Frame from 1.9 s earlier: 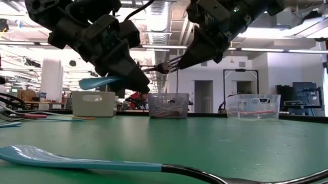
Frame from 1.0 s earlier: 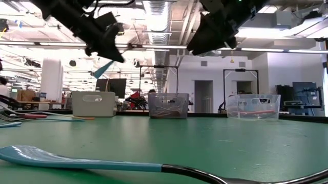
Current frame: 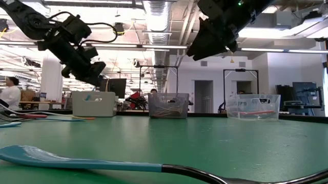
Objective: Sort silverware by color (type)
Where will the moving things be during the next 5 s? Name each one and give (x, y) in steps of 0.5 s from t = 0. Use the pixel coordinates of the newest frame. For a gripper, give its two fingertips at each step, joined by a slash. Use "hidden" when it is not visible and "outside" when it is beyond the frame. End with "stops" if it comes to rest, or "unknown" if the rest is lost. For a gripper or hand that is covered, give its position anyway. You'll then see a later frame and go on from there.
blue-handled fork: hidden hidden hidden hidden (295, 114) (240, 83) (185, 53) (182, 56) (179, 60) (152, 64) (124, 67)
robot's left gripper: (99, 85)/(100, 85) (106, 76)/(112, 74) (119, 53)/(121, 48) (117, 48)/(119, 43) (116, 49)/(119, 43) (123, 55)/(124, 48) (145, 42)/(147, 35) (159, 40)/(164, 36) (167, 38)/(170, 35) (166, 43)/(166, 43) (132, 40)/(132, 40)
robot's right gripper: (189, 55)/(195, 59) (242, 78)/(241, 83) outside outside outside (221, 44)/(221, 45) (181, 56)/(182, 56) (177, 57)/(177, 57) (176, 55)/(176, 55) (176, 55)/(176, 54) (175, 53)/(182, 54)

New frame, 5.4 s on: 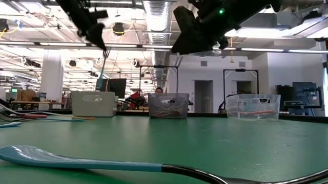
red-handled fork: hidden hidden hidden hidden hidden hidden hidden hidden (288, 48) (261, 29) (255, 59)
robot's left gripper: (105, 51)/(105, 51) (105, 80)/(106, 81) (108, 72)/(113, 72) (132, 45)/(134, 41) (134, 43)/(135, 39) (133, 41)/(135, 37) (132, 41)/(133, 38) (131, 42)/(133, 38) (130, 43)/(132, 39) (129, 44)/(131, 41) (128, 47)/(130, 45)
robot's right gripper: (173, 51)/(181, 53) (203, 83)/(208, 86) (326, 116)/(313, 116) outside outside outside outside outside (260, 44)/(261, 46) (240, 8)/(242, 10) (250, 56)/(252, 55)

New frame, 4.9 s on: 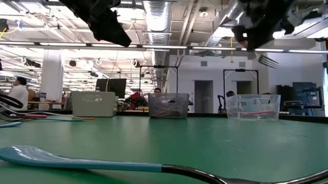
red-handled fork: (256, 53) (253, 82) (252, 110) stops
teal-handled fork: hidden hidden hidden hidden hidden hidden (286, 119) (198, 68) (172, 58) (165, 70) (165, 72)
robot's left gripper: (128, 45)/(130, 42) (117, 72)/(119, 71) (110, 77)/(114, 76) (109, 73)/(112, 71) (113, 67)/(117, 65) (115, 65)/(119, 63) (116, 65)/(119, 62) (131, 71)/(133, 68) (157, 42)/(160, 37) (160, 41)/(164, 38) (159, 41)/(161, 40)
robot's right gripper: (246, 49)/(248, 48) (242, 78)/(244, 78) (240, 91)/(247, 87) (242, 81)/(242, 79) outside/(312, 106) outside (291, 123)/(289, 122) (178, 52)/(178, 52) (173, 52)/(173, 52) (161, 74)/(162, 74) (165, 66)/(165, 66)

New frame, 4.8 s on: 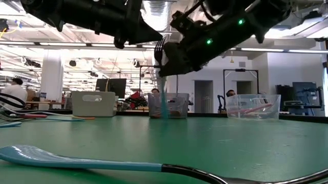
teal-handled fork: (162, 78) (171, 64) (178, 50) (178, 45) (174, 42) (169, 38) (122, 48) (102, 74) (98, 96) hidden hidden
robot's left gripper: (161, 43)/(161, 43) (155, 35)/(160, 31) (154, 22)/(159, 13) (148, 11)/(152, 2) (153, 12)/(154, 1) (155, 6)/(155, 5) (129, 25)/(129, 25) (113, 61)/(113, 61) (112, 82)/(114, 82) (119, 62)/(123, 60) (115, 40)/(107, 30)
robot's right gripper: (160, 71)/(161, 71) (166, 54)/(166, 54) (171, 41)/(172, 41) (173, 40)/(174, 40) (167, 29)/(167, 29) (165, 29)/(166, 29) (169, 53)/(172, 55) (168, 56)/(171, 58) (173, 64)/(176, 66) (172, 63)/(175, 66) (199, 39)/(197, 47)

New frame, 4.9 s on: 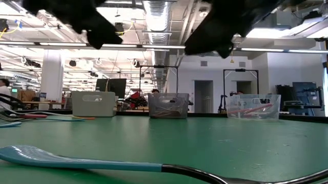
blue-handled fork: (164, 168) (164, 168) (164, 168) (161, 165) (149, 149) (139, 116) (130, 79) (125, 59) (125, 65) stops
robot's left gripper: (122, 41)/(117, 32) (99, 40)/(85, 29) (99, 37)/(84, 29) (99, 44)/(84, 41) (99, 47)/(84, 45) (101, 37)/(83, 29) (124, 37)/(115, 27) (134, 68)/(133, 61) (134, 55)/(134, 52) (136, 68)/(136, 65) (135, 71)/(135, 71)
robot's right gripper: (187, 47)/(187, 53) (270, 40)/(255, 69) outside outside outside (191, 105)/(192, 106) (165, 69)/(165, 70) (161, 58)/(162, 58) (164, 59)/(164, 59) (162, 57)/(162, 57) (156, 47)/(159, 48)

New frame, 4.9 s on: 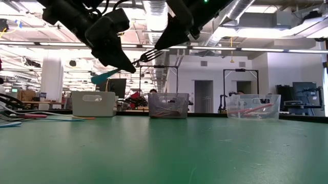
blue-handled fork: (128, 65) (112, 62) (103, 76) hidden hidden hidden hidden hidden hidden hidden hidden
white and orange utensil: (47, 114) (47, 114) (47, 114) (47, 114) (47, 114) (47, 114) (57, 106) (75, 89) (109, 79) (140, 66) (155, 62)
robot's left gripper: (135, 72)/(135, 72) (120, 57)/(120, 57) (110, 78)/(111, 78) (109, 83)/(113, 82) (77, 98)/(78, 98) (45, 113)/(45, 114) (42, 118)/(42, 118) (74, 91)/(73, 91) (100, 87)/(100, 87) (127, 63)/(127, 63) (138, 59)/(137, 60)
robot's right gripper: (157, 48)/(159, 49) (160, 54)/(167, 57) (158, 56)/(166, 59) (153, 62)/(161, 64) (144, 80)/(152, 81) (142, 72)/(149, 74) (141, 71)/(149, 73) (135, 68)/(142, 71) (125, 53)/(132, 64) (131, 61)/(138, 72) (140, 73)/(141, 75)

